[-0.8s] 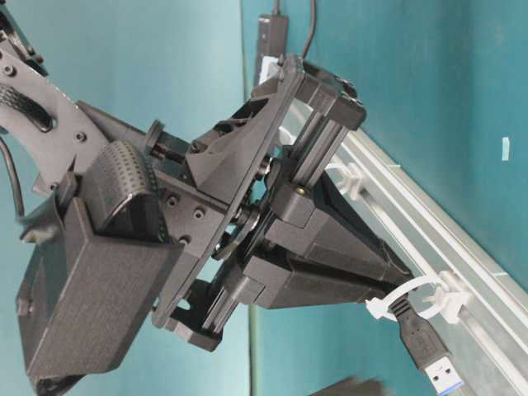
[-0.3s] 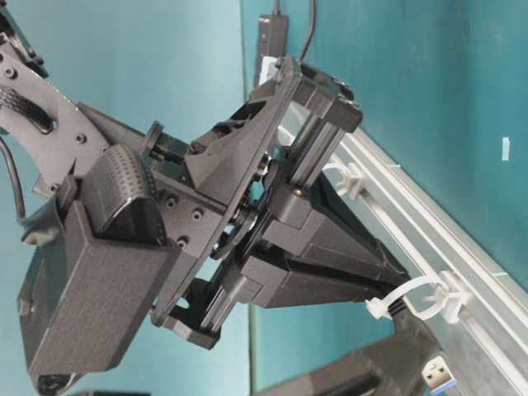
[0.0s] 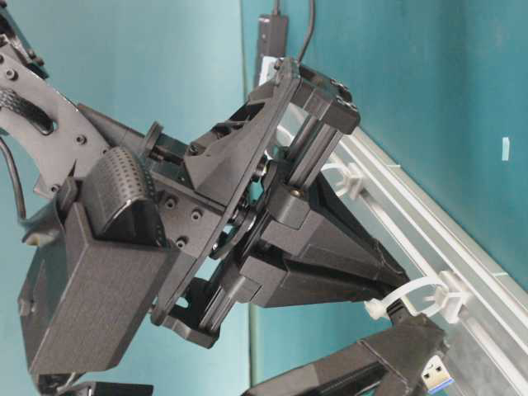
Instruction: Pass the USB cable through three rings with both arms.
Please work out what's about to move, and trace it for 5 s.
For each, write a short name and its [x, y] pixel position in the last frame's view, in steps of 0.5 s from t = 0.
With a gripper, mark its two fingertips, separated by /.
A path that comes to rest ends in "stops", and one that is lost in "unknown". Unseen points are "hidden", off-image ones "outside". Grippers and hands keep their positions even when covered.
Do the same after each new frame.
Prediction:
left gripper: [408, 279]/[397, 294] [407, 278]/[395, 293] [410, 279]/[398, 293] [410, 278]/[398, 293] [426, 229]/[381, 295] [412, 231]/[353, 293] [386, 211]/[327, 266] [357, 168]/[304, 223] [348, 136]/[298, 187] [345, 134]/[295, 182] [343, 144]/[292, 186]
right gripper: [414, 318]/[446, 333] [423, 325]/[449, 342] [427, 321]/[450, 337] [429, 323]/[452, 338] [435, 330]/[458, 345] [439, 347]/[460, 364] outside outside outside outside outside

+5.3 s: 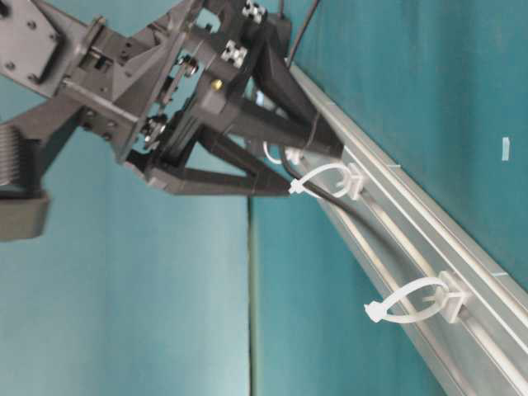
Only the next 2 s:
left gripper: [342, 151]/[291, 189] [215, 134]/[186, 160] [94, 103]/[84, 118] [19, 21]/[12, 27] outside

